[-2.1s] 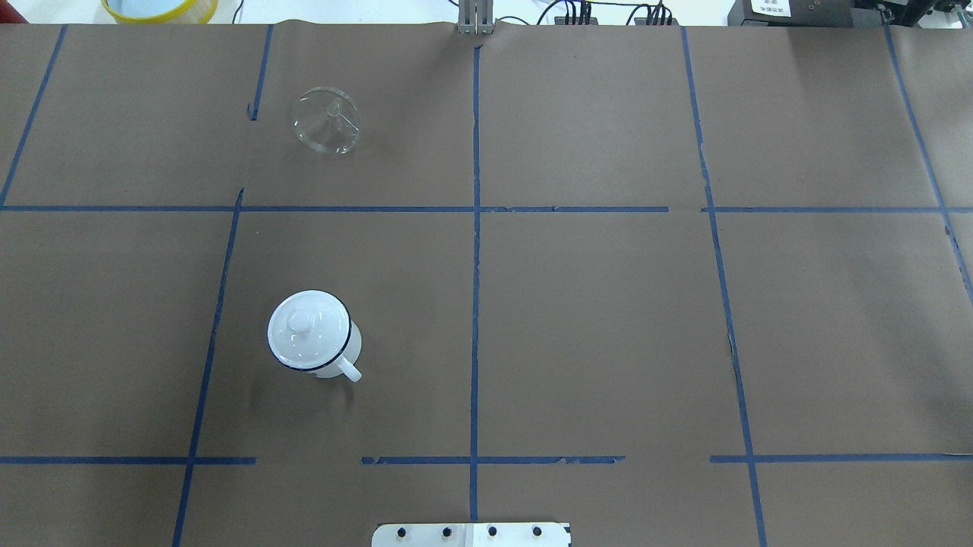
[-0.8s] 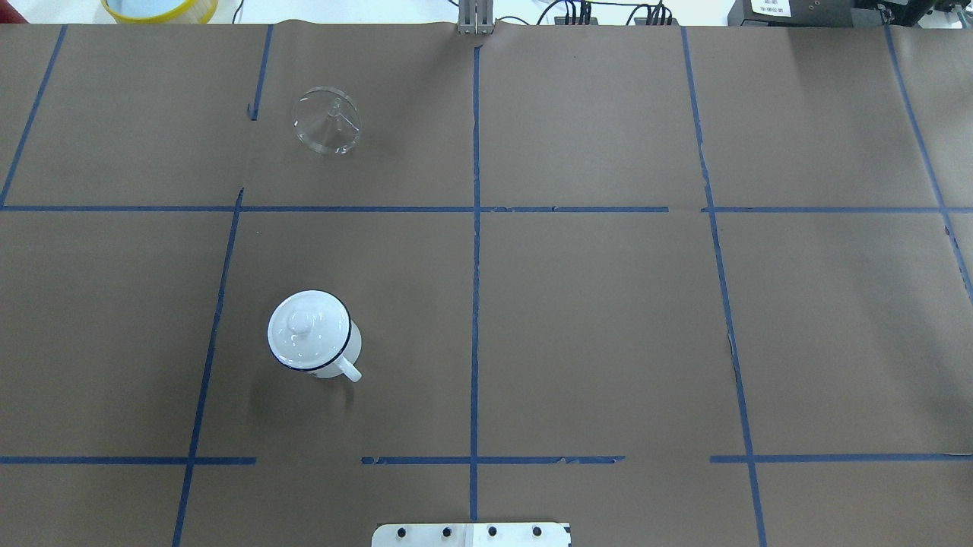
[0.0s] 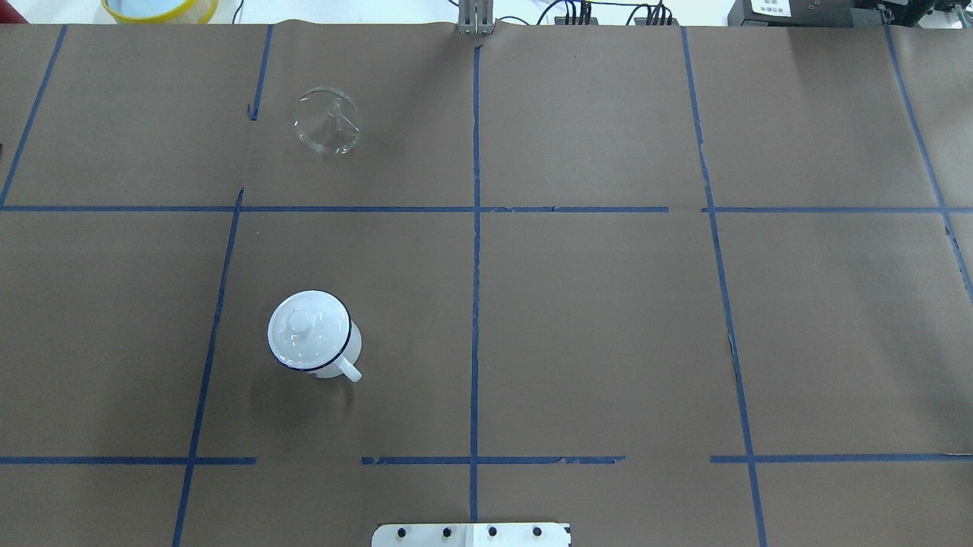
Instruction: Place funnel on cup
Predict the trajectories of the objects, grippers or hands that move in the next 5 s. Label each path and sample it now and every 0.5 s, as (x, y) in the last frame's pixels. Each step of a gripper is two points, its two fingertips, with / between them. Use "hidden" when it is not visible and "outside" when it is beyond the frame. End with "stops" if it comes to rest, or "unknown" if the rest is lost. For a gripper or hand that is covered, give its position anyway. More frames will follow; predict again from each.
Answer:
white lid with knob: (309, 328) (309, 328) (309, 328) (309, 328) (309, 328) (309, 328) (306, 322) (296, 307) (239, 321) (182, 336) (198, 375)
robot's left gripper: outside (106, 229)/(168, 219) (222, 281)/(289, 266) (257, 309)/(323, 293) (266, 323)/(331, 309) (271, 328)/(331, 316) (291, 326)/(317, 321) (275, 305)/(302, 300) (185, 298)/(214, 294) (135, 332)/(163, 329) (174, 371)/(198, 368)

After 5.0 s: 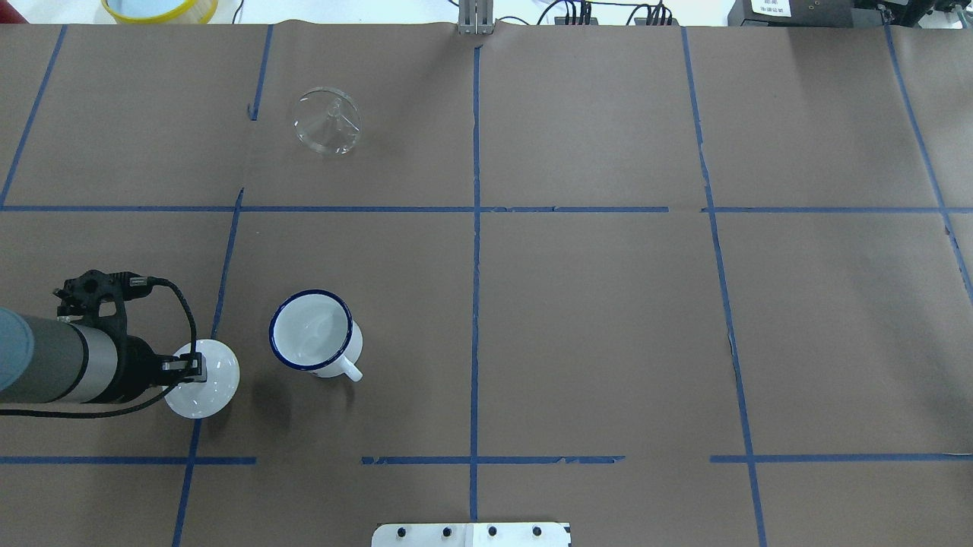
white lid with knob: (201, 378) (220, 393) stops
robot's left gripper: (177, 374)/(201, 371) (199, 393)/(223, 390) (209, 392)/(232, 389) (214, 389)/(240, 386) (178, 360)/(240, 350) (153, 272)/(212, 244) (229, 177)/(264, 124) (294, 122)/(306, 65) (323, 110)/(328, 55) (327, 113)/(330, 69) (329, 85)/(329, 82)

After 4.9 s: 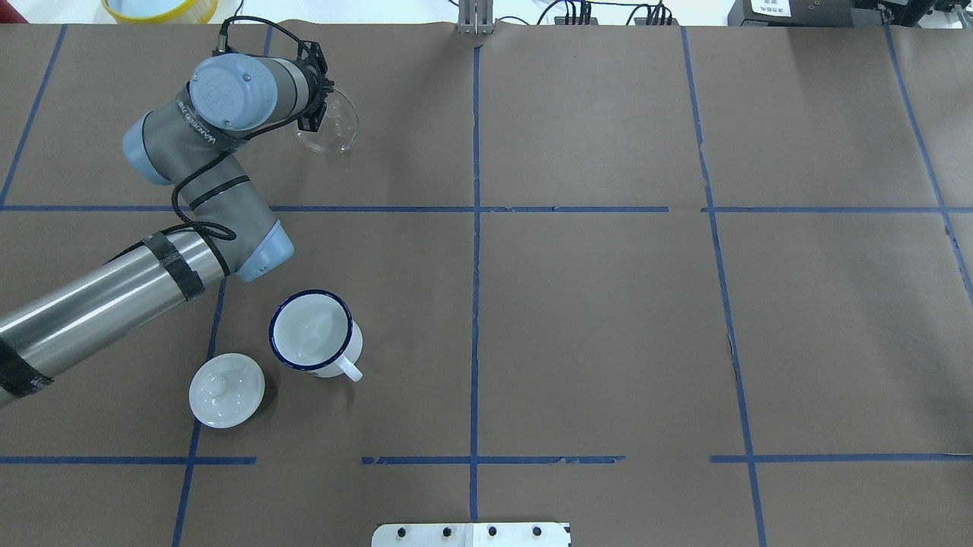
clear glass funnel: (325, 120) (342, 77) (299, 103) (283, 259) (282, 338) (289, 333) (299, 326) stops
robot's left gripper: (327, 91)/(328, 84) (345, 40)/(345, 36) (323, 51)/(324, 47) (318, 225)/(321, 222) (324, 311)/(327, 309) (331, 310)/(334, 308) (337, 307)/(340, 306) (338, 307)/(341, 305) (334, 309)/(346, 304) (302, 307)/(359, 283) (193, 239)/(261, 227)

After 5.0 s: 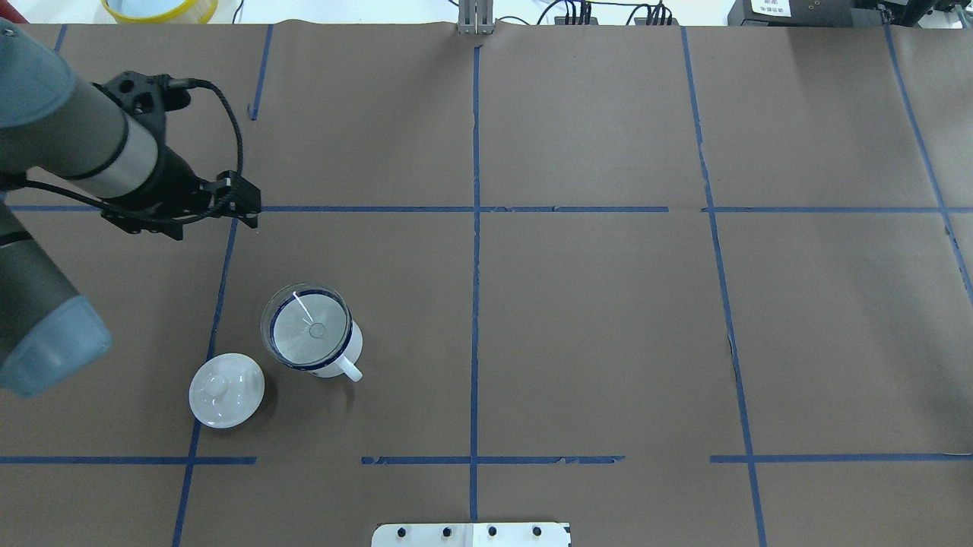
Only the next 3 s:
robot's left gripper: (181, 233)/(249, 223) outside/(30, 191) outside outside outside outside outside

